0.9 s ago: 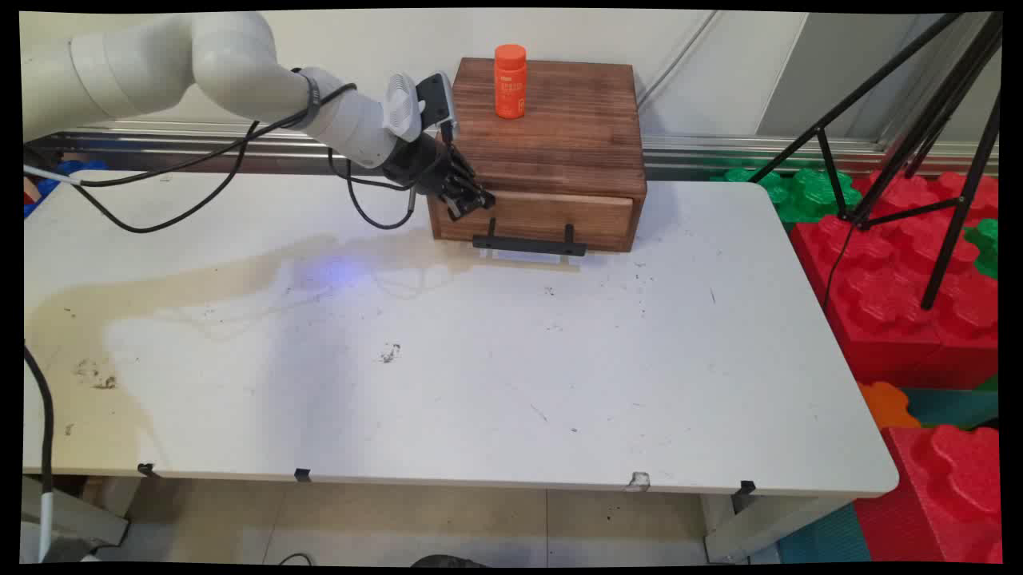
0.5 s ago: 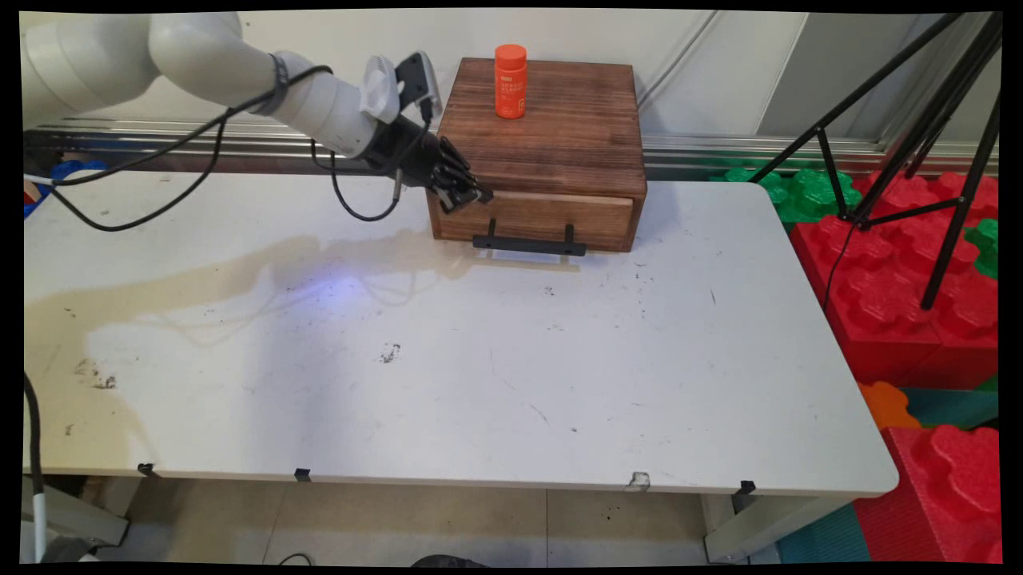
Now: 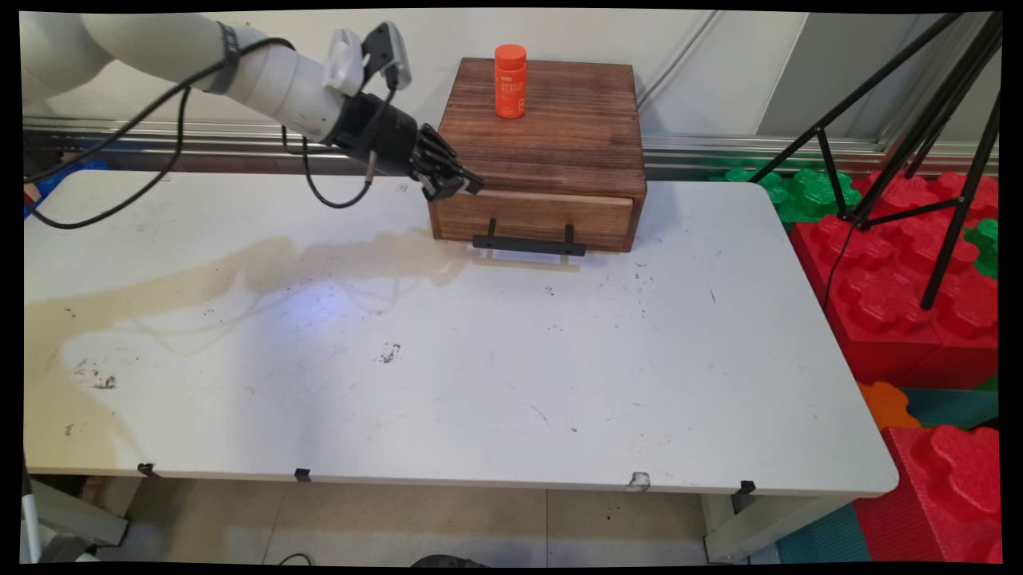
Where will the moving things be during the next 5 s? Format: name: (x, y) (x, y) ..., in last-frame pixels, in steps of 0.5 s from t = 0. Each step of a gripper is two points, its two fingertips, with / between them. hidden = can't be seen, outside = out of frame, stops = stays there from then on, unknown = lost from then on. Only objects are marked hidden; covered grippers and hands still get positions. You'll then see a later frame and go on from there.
black robot gripper: (476, 188)/(481, 182) (466, 194)/(459, 160) (469, 200)/(461, 161) (472, 206)/(464, 164) (479, 217)/(471, 172) (494, 240)/(486, 192) (509, 252)/(502, 207) (519, 264)/(513, 220) (522, 274)/(518, 230) (523, 284)/(520, 238) (524, 294)/(522, 247)

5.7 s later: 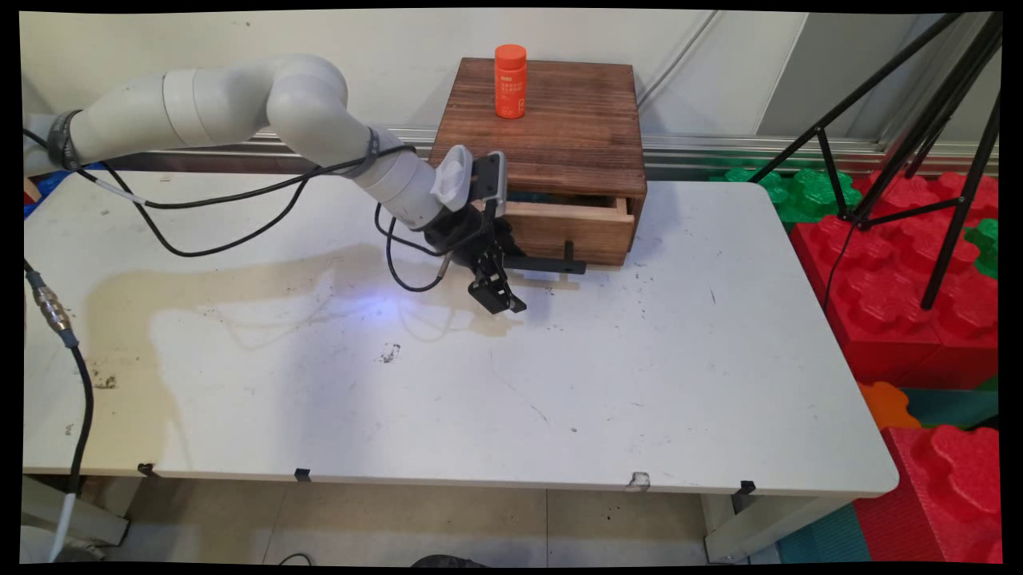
wooden drawer with black handle: (535, 187) (535, 198) (534, 209) (534, 223) (533, 236) (532, 248) (531, 258) (530, 268) (529, 277) (529, 286) (529, 289)
black robot gripper: (524, 308)/(524, 259) (525, 324)/(528, 273) (526, 340)/(531, 287) (527, 362)/(533, 305) (527, 381)/(534, 322) (526, 399)/(536, 338) (525, 414)/(536, 350) (522, 429)/(535, 362) (519, 443)/(534, 374) (518, 455)/(534, 384) (518, 462)/(534, 390)

